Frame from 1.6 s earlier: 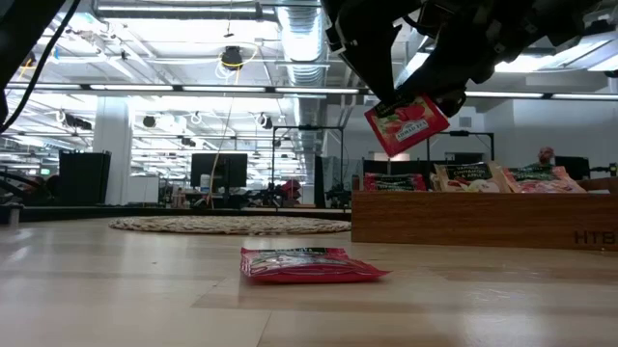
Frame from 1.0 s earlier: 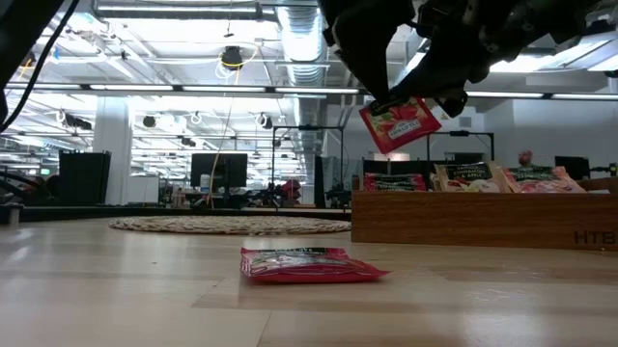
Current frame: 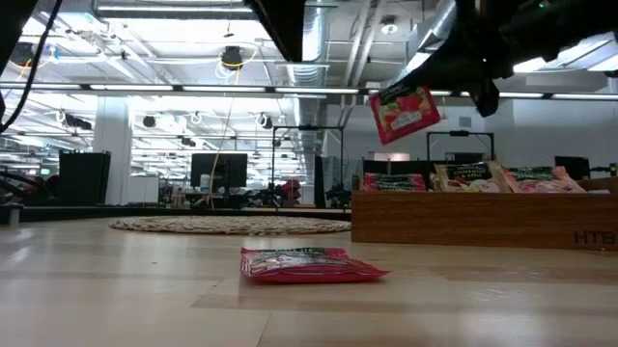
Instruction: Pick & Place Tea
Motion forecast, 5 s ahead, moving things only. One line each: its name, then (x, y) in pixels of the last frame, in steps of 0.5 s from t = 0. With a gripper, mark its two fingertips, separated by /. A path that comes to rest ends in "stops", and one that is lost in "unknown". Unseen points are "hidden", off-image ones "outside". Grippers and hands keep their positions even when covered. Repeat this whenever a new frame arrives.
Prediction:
red strawberry tea packet: (405, 113) (400, 141) (396, 170) (396, 173) (394, 188) stops
red strawberry tea packet: (309, 265) (309, 265) (309, 265) (309, 265) (309, 265) (309, 265) (309, 265) (308, 265) (304, 256) (376, 154) (391, 126)
robot's left gripper: (292, 65)/(298, 65) (294, 49)/(301, 47) (293, 46)/(300, 44) (294, 47)/(301, 44) (290, 49)/(296, 41) (285, 138)/(285, 133) (292, 203)/(294, 198) (293, 253)/(300, 255) (290, 269)/(294, 270) (357, 154)/(357, 154) (403, 65)/(403, 65)
robot's right gripper: (404, 84)/(404, 84) (395, 121)/(395, 121) (398, 140)/(398, 140) (397, 141)/(397, 142) (389, 101)/(394, 113) (482, 38)/(475, 50) (534, 31)/(524, 43) (534, 34)/(524, 46) (534, 34)/(525, 46) outside/(516, 11) outside/(471, 29)

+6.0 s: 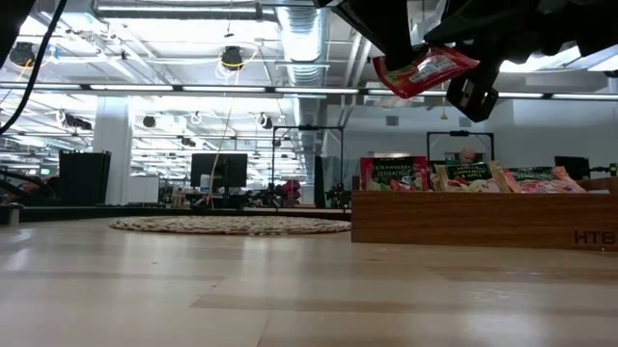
red strawberry tea packet: (423, 70) (428, 77) (433, 83) (421, 108) (406, 138) (399, 142) (392, 146) (387, 149) (388, 168) (394, 185) (396, 192)
robot's left gripper: (406, 58)/(406, 58) (414, 54)/(414, 54) (395, 64)/(397, 64) (301, 93)/(305, 98) (286, 79)/(293, 85) (302, 22)/(313, 19) (315, 14)/(328, 7) (315, 14)/(327, 8) (314, 14)/(326, 7) (314, 13)/(325, 6) outside
robot's right gripper: (426, 42)/(422, 61) (426, 49)/(426, 50) (421, 56)/(421, 56) (415, 80)/(415, 80) (408, 115)/(408, 115) (397, 122)/(397, 122) (397, 125)/(397, 125) (393, 129)/(393, 129) (386, 133)/(387, 135) (384, 116)/(389, 125) (455, 30)/(455, 31)

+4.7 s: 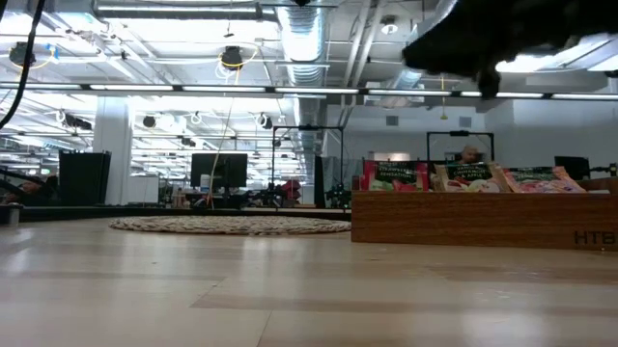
robot's left gripper: (309, 6)/outside outside (225, 22)/(231, 12) (192, 77)/(197, 65) (186, 83)/(187, 69) (161, 63)/(159, 49) (152, 85)/(150, 71) (152, 111)/(152, 99) stops
robot's right gripper: (398, 64)/(400, 72) (489, 6)/(489, 7) outside outside outside outside (550, 4)/(550, 4) (548, 12)/(548, 12) stops

